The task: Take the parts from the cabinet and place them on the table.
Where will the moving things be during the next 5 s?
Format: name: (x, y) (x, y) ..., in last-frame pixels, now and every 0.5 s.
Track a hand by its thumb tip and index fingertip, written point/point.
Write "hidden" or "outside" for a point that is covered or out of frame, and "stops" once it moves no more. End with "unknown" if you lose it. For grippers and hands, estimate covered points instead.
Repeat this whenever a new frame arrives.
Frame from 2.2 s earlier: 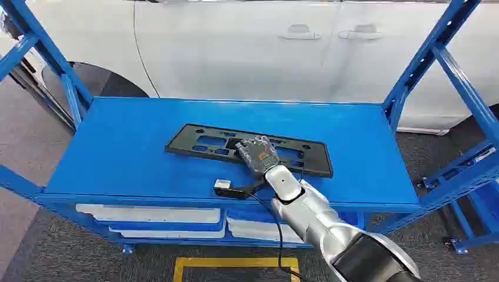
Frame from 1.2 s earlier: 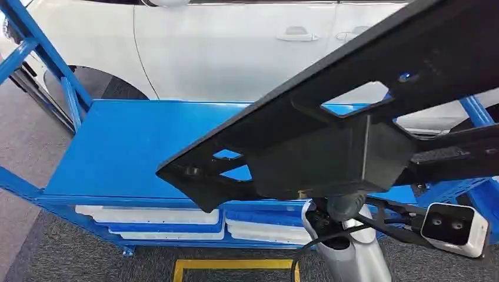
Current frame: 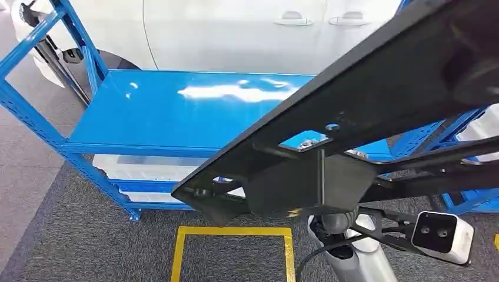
black license plate holder: (359, 142) (363, 171) (365, 188) (366, 186) (365, 202) (363, 230) (359, 259) (360, 251) (370, 213) (379, 194) (382, 199)
right robot hand: (327, 176)/(308, 146) (335, 202)/(314, 174) (339, 216)/(316, 186) (337, 209)/(312, 174) (333, 216)/(304, 180) (327, 232)/(295, 198) (339, 253)/(313, 220) (334, 247)/(309, 216) (338, 229)/(318, 200) (346, 223)/(329, 195) (350, 228)/(333, 200)

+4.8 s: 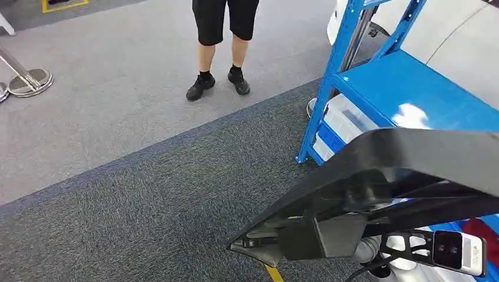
black license plate holder: (382, 196) (382, 210) (381, 245) (373, 234) (368, 237) (366, 244) (366, 250) (366, 254) (366, 255) (363, 257) (366, 239)
right robot hand: (349, 226)/(331, 199) (351, 237)/(332, 208) (350, 267)/(327, 235) (345, 268)/(323, 235) (335, 271)/(311, 236) (329, 273)/(304, 236) (329, 272)/(304, 236) (329, 271)/(303, 236) (328, 270)/(302, 236) (328, 270)/(302, 235) (331, 263)/(307, 228)

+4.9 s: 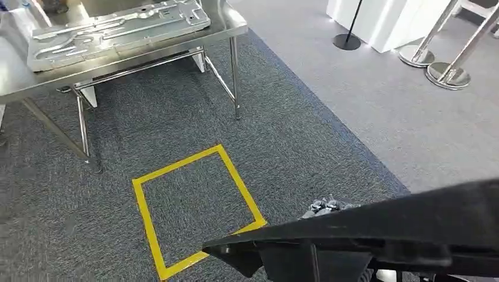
black license plate holder: (366, 239) (366, 241) (363, 234) (363, 220) (363, 210) (361, 204) (359, 201) (359, 204) (359, 209) (359, 213) (361, 206)
right robot hand: (331, 263)/(307, 229) (331, 260)/(306, 226) (341, 252)/(316, 219) (342, 244)/(317, 211) (342, 238)/(317, 205) (340, 236)/(315, 203) (339, 235)/(314, 203) (340, 235)/(315, 203) (341, 235)/(316, 203) (343, 235)/(318, 203) (344, 232)/(319, 199)

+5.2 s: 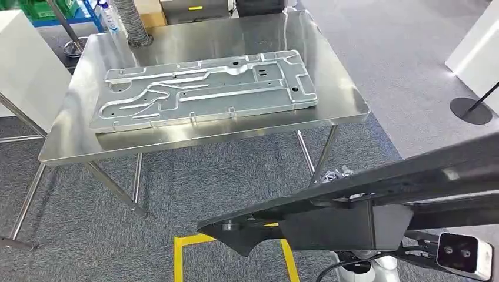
black license plate holder: (363, 203) (360, 192) (359, 162) (365, 162) (322, 59) (247, 105) (240, 138) (246, 146) (254, 148) (260, 148) (257, 138)
right robot hand: (345, 231)/(320, 198) (343, 221)/(321, 190) (339, 209)/(316, 179) (348, 204)/(324, 175) (336, 91)/(339, 71) (245, 105)/(250, 95) (233, 136)/(240, 127) (289, 140)/(313, 115) (362, 137)/(408, 91) (421, 134)/(483, 72) outside

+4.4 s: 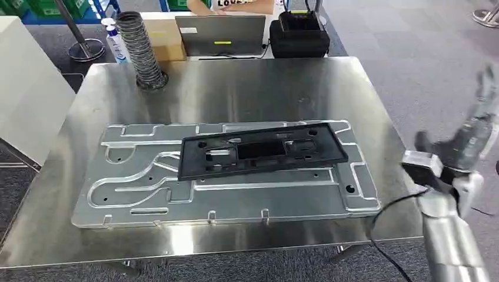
black license plate holder: (261, 150) (258, 140) (254, 130) (242, 107) (242, 91) (233, 75) (230, 59) (232, 47) (235, 33) (237, 28) (232, 23)
robot's right hand: (425, 93) outside outside outside outside outside outside outside outside outside outside

